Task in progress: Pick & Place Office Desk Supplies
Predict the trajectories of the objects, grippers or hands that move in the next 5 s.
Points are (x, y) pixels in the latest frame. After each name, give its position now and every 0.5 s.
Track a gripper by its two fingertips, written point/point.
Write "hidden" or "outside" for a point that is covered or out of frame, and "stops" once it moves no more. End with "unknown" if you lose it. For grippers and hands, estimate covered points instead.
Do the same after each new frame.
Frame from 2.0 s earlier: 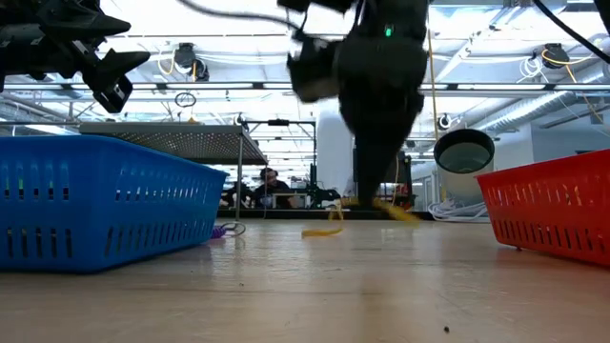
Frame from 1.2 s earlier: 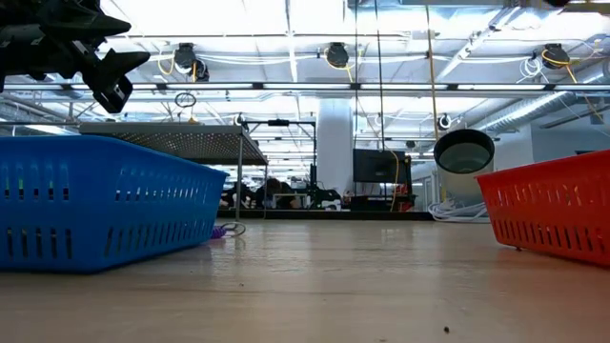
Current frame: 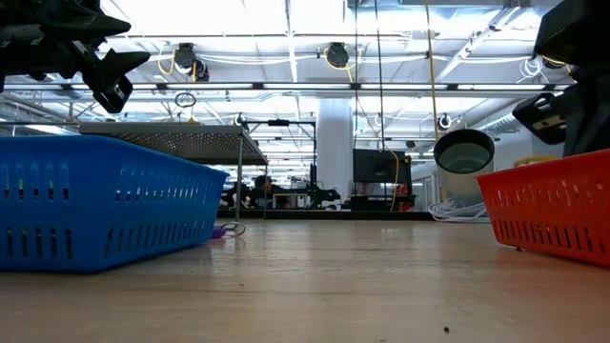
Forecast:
yellow rubber band: (551, 175) (564, 168) (572, 200) stops
robot's right gripper: (568, 181)/(568, 181) outside outside outside outside (325, 30)/(315, 38) (296, 141)/(288, 135) (234, 149)/(229, 146) (230, 189)/(225, 186) (231, 202)/(227, 199) (229, 216)/(226, 214)

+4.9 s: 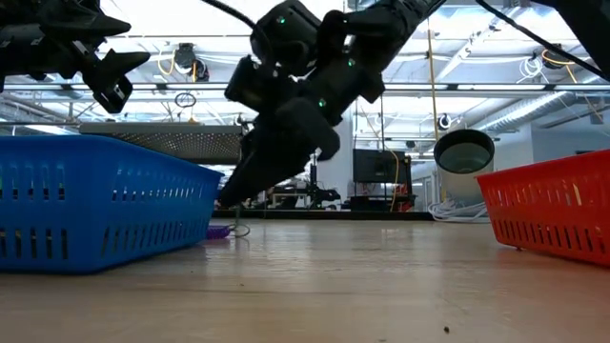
purple coil keychain: (219, 232) (219, 232) (219, 232) (220, 230) (220, 229) (227, 227) (301, 168) (283, 108) (264, 49) (250, 1) hidden
robot's left gripper: (148, 53)/(128, 24) (147, 53)/(128, 24) (147, 53)/(128, 24) (148, 53)/(128, 24) (148, 53)/(128, 24) (148, 53)/(128, 24) (148, 53)/(128, 24) (147, 53)/(128, 24) (147, 53)/(128, 24) (149, 50)/(129, 21) outside
robot's right gripper: (227, 211)/(224, 209) (231, 216)/(228, 215) (240, 223)/(237, 223) (245, 233)/(241, 231) (239, 244)/(239, 244) (248, 231)/(248, 231) (307, 152)/(307, 152) outside outside outside outside

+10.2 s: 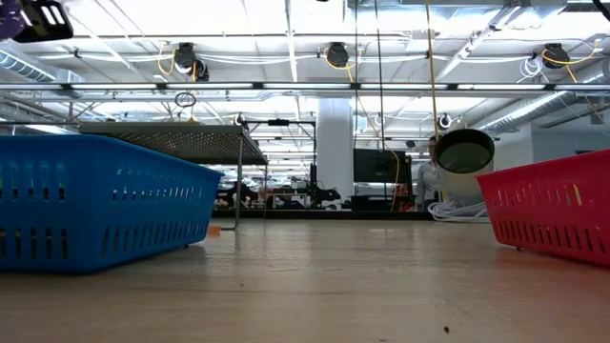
purple coil keychain: (6, 19) (3, 40) hidden hidden hidden hidden hidden hidden hidden hidden hidden
robot's left gripper: outside outside outside outside outside outside (46, 100)/(34, 51) (90, 94)/(83, 46) (104, 118)/(111, 83) (113, 114)/(130, 77) (139, 139)/(163, 104)

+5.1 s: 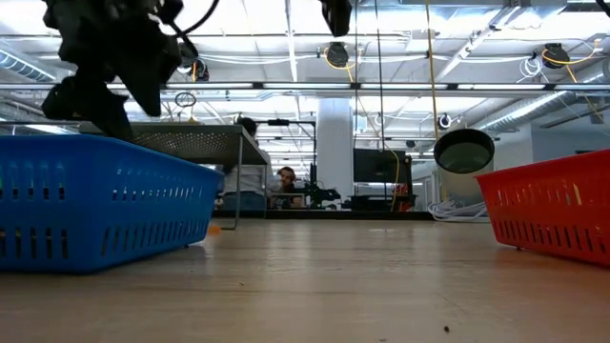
blue plastic basket: (93, 203) (93, 203) (93, 203) (93, 203) (91, 202) (91, 202) (91, 202) (91, 202) (91, 202) (89, 202) (81, 201)
robot's left gripper: (137, 149)/(163, 118) (138, 183)/(172, 162) (122, 194)/(160, 178) (113, 203)/(153, 189) (105, 239)/(148, 230) (103, 241)/(123, 239) (134, 207)/(135, 206) (169, 153)/(171, 152) (158, 158)/(161, 156) (145, 185)/(148, 183) (112, 181)/(115, 178)

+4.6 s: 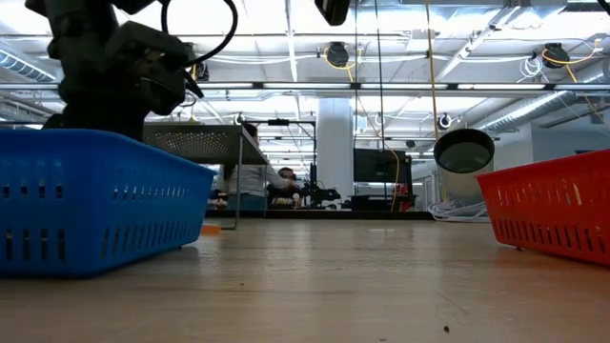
robot's left gripper: (139, 186)/(141, 184) (118, 176)/(121, 172) (139, 157)/(142, 153) (117, 195)/(120, 193) (8, 201)/(11, 199) (87, 117)/(88, 113) outside outside outside outside outside

